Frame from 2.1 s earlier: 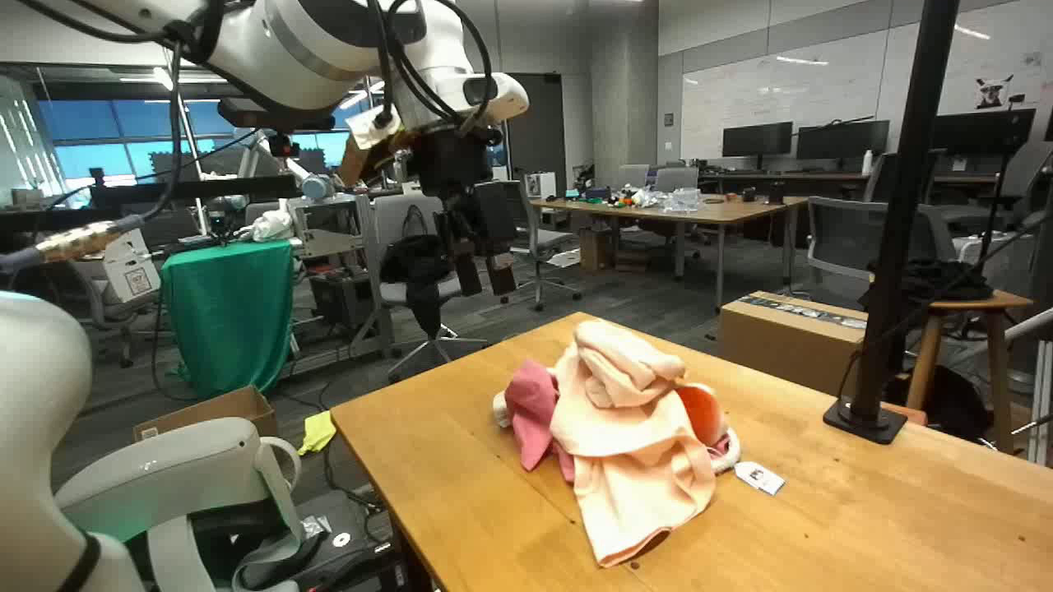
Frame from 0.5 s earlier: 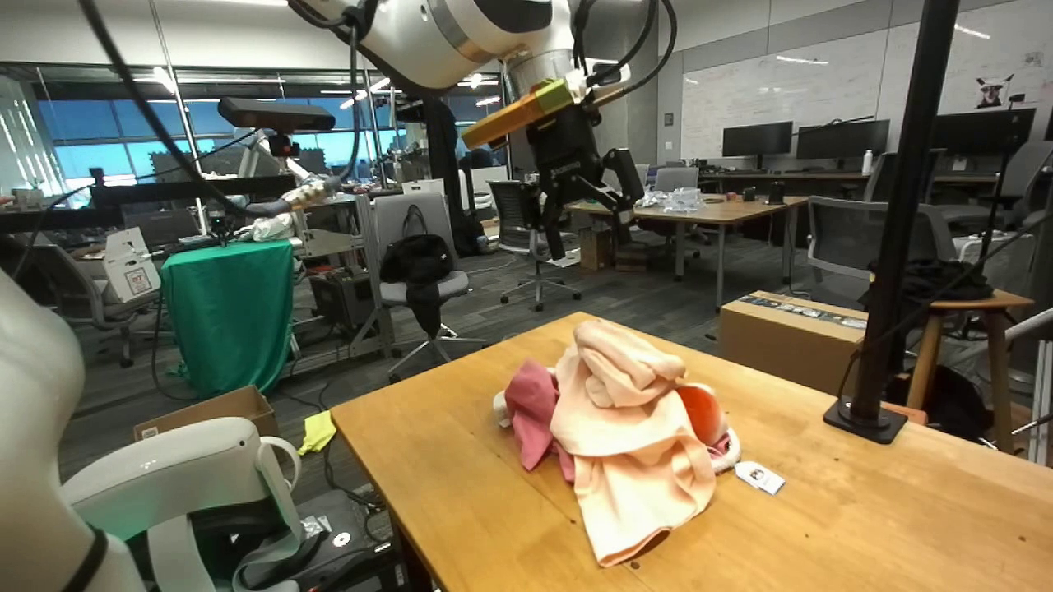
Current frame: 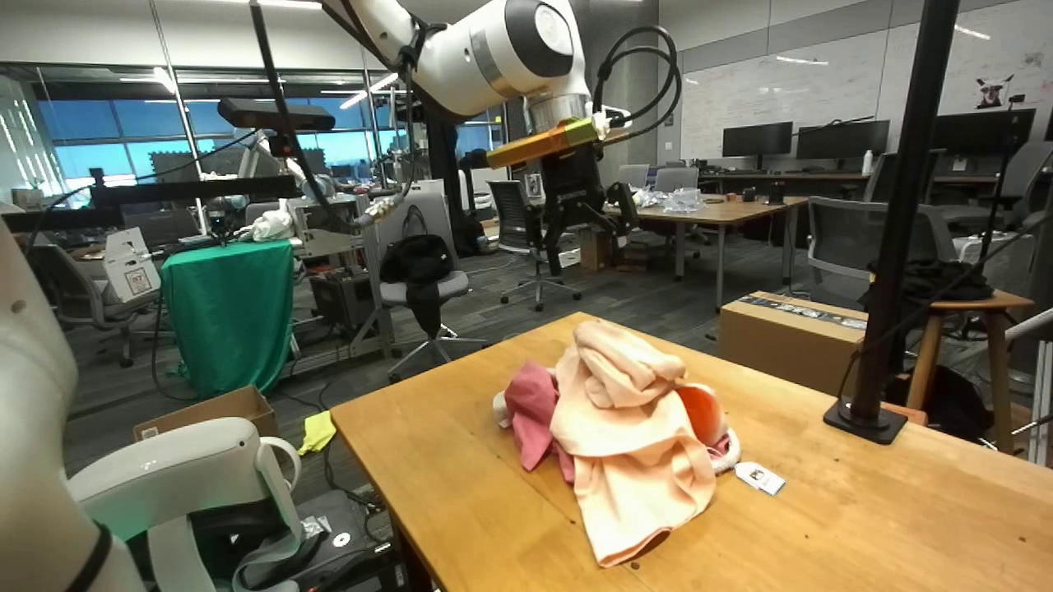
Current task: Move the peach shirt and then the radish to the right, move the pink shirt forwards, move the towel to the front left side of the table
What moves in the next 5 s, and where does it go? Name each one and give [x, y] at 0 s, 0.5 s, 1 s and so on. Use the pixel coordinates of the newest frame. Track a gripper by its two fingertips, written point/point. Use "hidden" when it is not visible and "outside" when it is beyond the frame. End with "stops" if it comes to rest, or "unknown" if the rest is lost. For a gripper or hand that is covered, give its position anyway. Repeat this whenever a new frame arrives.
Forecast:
peach shirt: [632, 437] [632, 437] [632, 437] [632, 437] [632, 439] [632, 439] [633, 425] [644, 385] [690, 290] [758, 210] [903, 239]
gripper: [620, 266]/[561, 275] [625, 301]/[565, 306] [625, 316]/[567, 317] [634, 338]/[576, 338] [641, 368]/[589, 370] [628, 372]/[611, 373] [626, 348]/[620, 348] [656, 275]/[649, 277] [689, 145]/[682, 150] [752, 88]/[744, 96] [956, 11]/[938, 25]

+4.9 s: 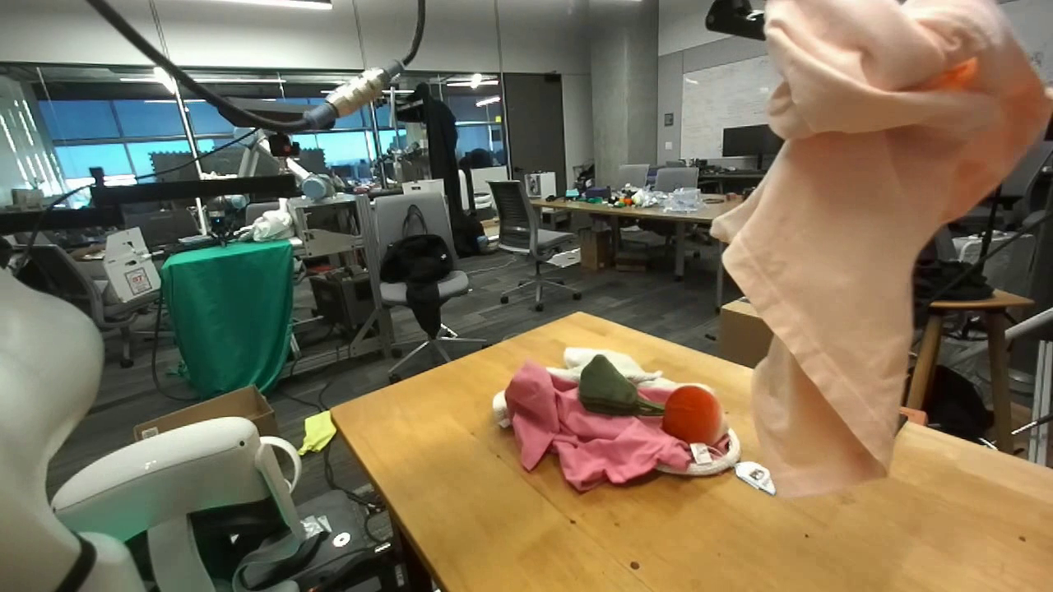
peach shirt: [869, 197] [995, 351] [1004, 442] [1004, 500] hidden hidden hidden hidden hidden hidden hidden
gripper: [877, 35]/[863, 46] outside outside outside outside/[981, 197] [725, 227]/[684, 253] [654, 292]/[614, 292] [637, 339]/[602, 322] [637, 372]/[605, 350] [653, 393]/[623, 367] [652, 405]/[623, 379]

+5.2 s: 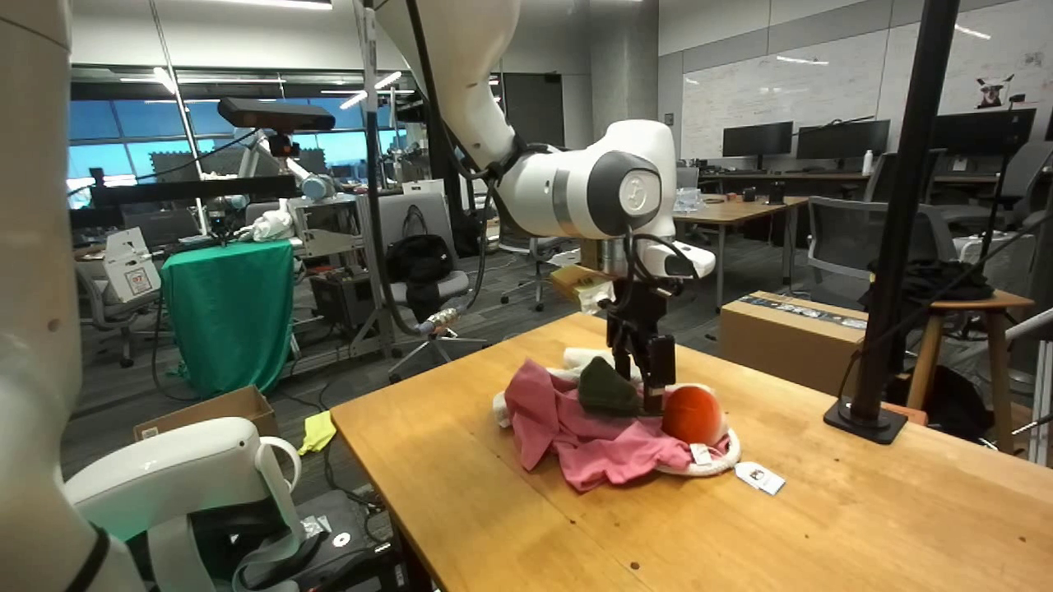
red plush radish with green leaves: [655, 405] [653, 406] [655, 408] [672, 413] [747, 412] [828, 404] [897, 385] [950, 407] [930, 486] [920, 510] [920, 510]
gripper: [651, 410]/[623, 383] [648, 415]/[632, 398] [642, 411]/[640, 409] [668, 414]/[666, 413] [768, 371]/[766, 370] [840, 351]/[838, 350] [928, 322]/[926, 322] [1000, 341]/[997, 341] [993, 357]/[955, 360] [859, 359]/[804, 365] [692, 380]/[644, 377]

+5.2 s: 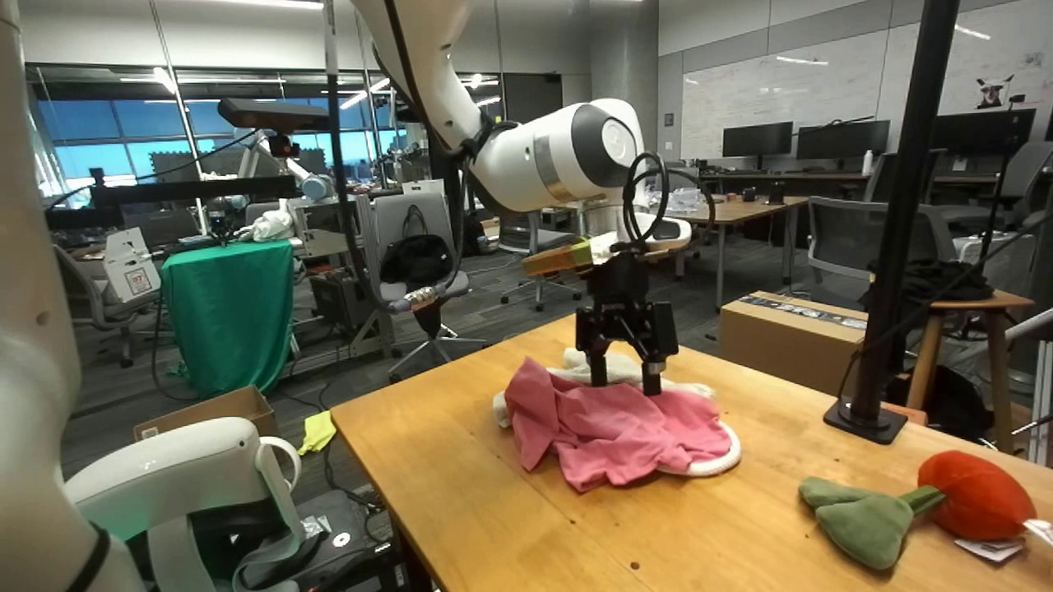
pink shirt: [609, 428] [609, 428] [609, 428] [609, 428] [609, 429] [609, 429] [621, 433] [634, 434] [636, 426] [632, 428] [625, 455]
gripper: [653, 394]/[603, 387] [605, 404]/[549, 392] [578, 398]/[523, 381] [562, 402]/[507, 382] [553, 405]/[499, 386] [554, 411]/[503, 393] [551, 421]/[530, 414] [568, 411]/[563, 409] [572, 380]/[566, 378] [569, 364]/[564, 362] [576, 371]/[571, 369]

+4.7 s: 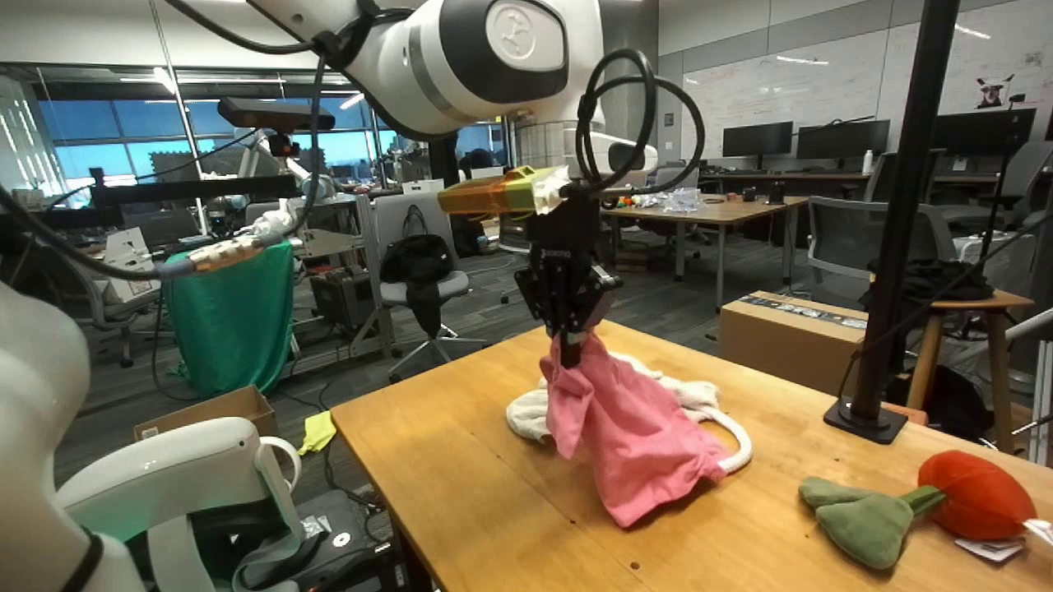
pink shirt: [630, 431] [622, 468] [596, 499] [583, 501] [596, 498] [597, 502] [596, 500] [586, 498] [571, 502] stops
gripper: [571, 365]/[566, 363] [573, 372]/[568, 370] [533, 377]/[530, 375] [520, 384]/[517, 382] [536, 382]/[532, 380] [546, 394]/[541, 391] [582, 383]/[548, 368] [631, 318]/[574, 315] [643, 287]/[582, 293] [639, 317]/[581, 319] [618, 325]/[565, 326]

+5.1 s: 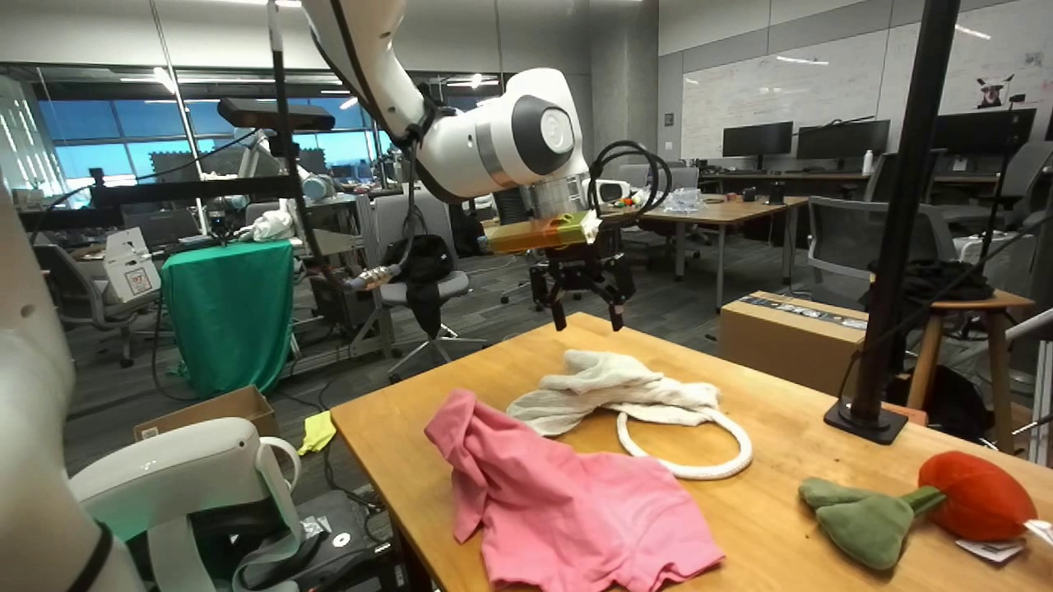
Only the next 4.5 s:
white towel: [607, 391] [607, 391] [607, 392] [607, 393] [605, 394] [604, 390] [594, 370] [572, 345] [563, 309] [537, 312]
white rope loop: [681, 441] [681, 441] [681, 441] [681, 440] [678, 437] [676, 436] [663, 423] [631, 396] stops
gripper: [617, 328]/[564, 329] [620, 353]/[569, 350] [621, 378]/[572, 369] [621, 386]/[575, 375] [610, 386]/[591, 381] [602, 374]/[597, 373] [593, 330]/[588, 330] [573, 297]/[568, 297] [566, 264]/[561, 264] [541, 265]/[536, 265]

